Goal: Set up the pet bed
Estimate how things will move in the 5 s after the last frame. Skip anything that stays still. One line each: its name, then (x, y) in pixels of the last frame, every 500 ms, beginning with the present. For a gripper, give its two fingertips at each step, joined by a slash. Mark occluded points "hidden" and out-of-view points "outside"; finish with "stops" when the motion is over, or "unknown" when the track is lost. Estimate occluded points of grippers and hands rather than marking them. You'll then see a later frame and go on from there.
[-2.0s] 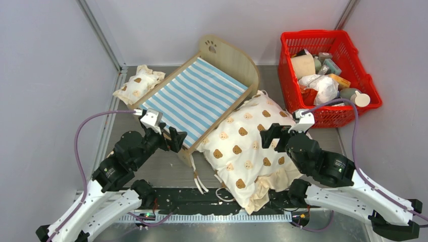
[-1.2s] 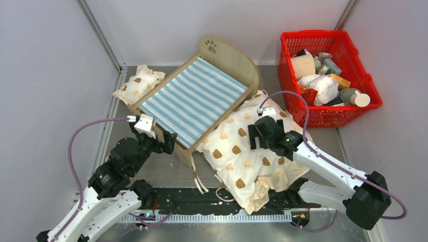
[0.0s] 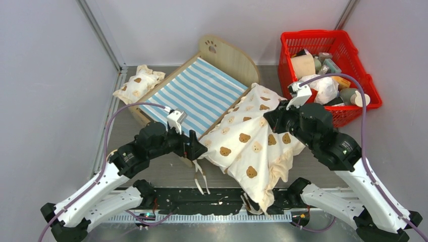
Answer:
cream bear-print cushion with ties: (252, 141) (250, 136) (225, 110) (188, 92) (185, 95) (185, 95) (185, 94) (186, 93) (186, 91) stops
robot's left gripper: (192, 140)/(207, 148) (206, 144)/(207, 144) (175, 86)/(175, 86) (139, 81)/(139, 81) (125, 79)/(135, 79) (150, 108)/(166, 108) (167, 136)/(182, 138) (181, 127)/(181, 127) (188, 121)/(188, 121) stops
robot's right gripper: (265, 114)/(265, 114) (263, 111)/(264, 111) (248, 65)/(248, 65) (198, 68)/(198, 68) (190, 69)/(197, 66) (212, 114)/(221, 108) (206, 146)/(214, 137) (202, 148)/(209, 138) (195, 147)/(199, 141) (191, 140)/(196, 135) (190, 140)/(197, 136)

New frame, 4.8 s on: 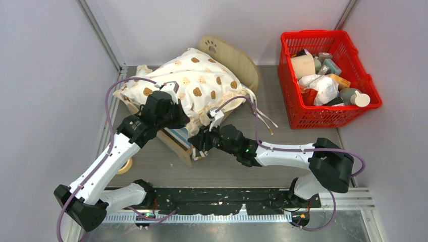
robot's left gripper: (189, 119)/(189, 119) (191, 119)/(191, 119) (191, 119)/(191, 119) (191, 118)/(191, 118) (189, 111)/(189, 111) (183, 108)/(183, 108) (182, 107)/(182, 107) (185, 110)/(185, 110) (185, 117)/(185, 117) (182, 133)/(186, 133) (176, 126)/(187, 128)
robot's right gripper: (189, 140)/(195, 136) (190, 140)/(196, 137) (189, 143)/(196, 140) (190, 140)/(190, 140) (177, 122)/(177, 122) (171, 118)/(171, 118) (171, 117)/(171, 117) (178, 128)/(178, 128) (180, 135)/(182, 134) (198, 147)/(206, 142) (199, 163)/(208, 157)

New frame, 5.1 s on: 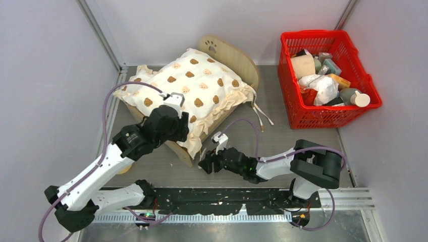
robot's left gripper: (178, 127)/(189, 130) (180, 135)/(192, 139) (173, 142)/(187, 145) (172, 150)/(187, 152) (182, 150)/(185, 150) (177, 148)/(178, 148) (176, 148)/(177, 148) (173, 148)/(179, 148) (171, 146)/(177, 146) (169, 144)/(178, 144) (171, 154)/(182, 154)
robot's right gripper: (199, 163)/(207, 157) (202, 159)/(202, 159) (211, 142)/(211, 142) (219, 145)/(227, 140) (211, 168)/(216, 158) (193, 164)/(197, 153) (190, 162)/(194, 151) (199, 164)/(199, 164) (193, 156)/(199, 145) (194, 154)/(194, 153) (196, 168)/(196, 168)

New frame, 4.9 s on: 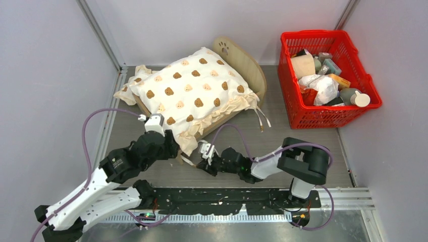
robot's left gripper: (169, 146)/(179, 145) (178, 159)/(190, 159) (187, 157)/(198, 158) (191, 162)/(204, 163) (198, 166)/(201, 166) (198, 169)/(198, 169) (198, 170)/(198, 170) (190, 171)/(201, 170) (175, 162)/(188, 159) (165, 158)/(178, 155) (170, 157)/(180, 156)
robot's right gripper: (197, 165)/(197, 165) (208, 166)/(208, 166) (209, 169)/(209, 169) (210, 171)/(210, 171) (209, 173)/(209, 173) (212, 160)/(221, 153) (210, 153)/(217, 148) (213, 156)/(213, 156) (193, 173)/(193, 172) (190, 185)/(195, 179) (195, 178)/(197, 177)

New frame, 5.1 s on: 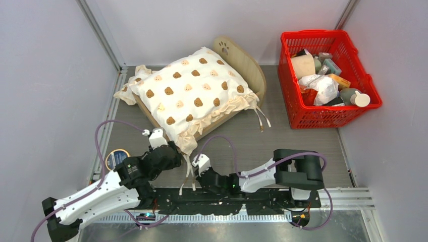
robot's left gripper: (171, 157)/(181, 156) (171, 159)/(183, 157) (169, 159)/(181, 157) (176, 166)/(188, 164) (186, 168)/(198, 164) (194, 167)/(195, 167) (190, 166)/(190, 166) stops
robot's right gripper: (197, 177)/(197, 176) (197, 174)/(201, 170) (191, 177)/(196, 174) (198, 170)/(198, 170) (193, 171)/(193, 171) (189, 173)/(189, 173) (195, 175)/(202, 169) (177, 182)/(185, 174) (187, 175)/(187, 175) (189, 181)/(197, 174) (203, 175)/(211, 169)

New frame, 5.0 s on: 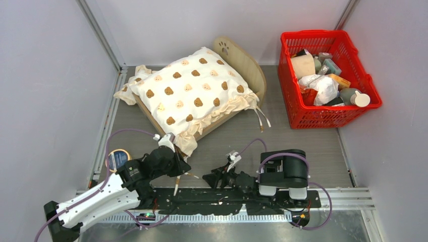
robot's left gripper: (190, 167)/(190, 167) (192, 166)/(192, 166) (193, 166)/(193, 166) (187, 170)/(187, 170) (187, 170)/(187, 170) (182, 166)/(190, 166) (191, 162)/(199, 165) (196, 173)/(204, 177) (200, 176)/(200, 176) (197, 170)/(197, 170) (195, 166)/(195, 166)
robot's right gripper: (203, 175)/(211, 170) (180, 177)/(187, 170) (184, 177)/(184, 177) (203, 161)/(203, 161) (197, 151)/(197, 151) (200, 165)/(200, 165) (198, 166)/(199, 166) (199, 164)/(199, 164) (201, 164)/(201, 165) (210, 165)/(213, 164) (205, 165)/(207, 157)

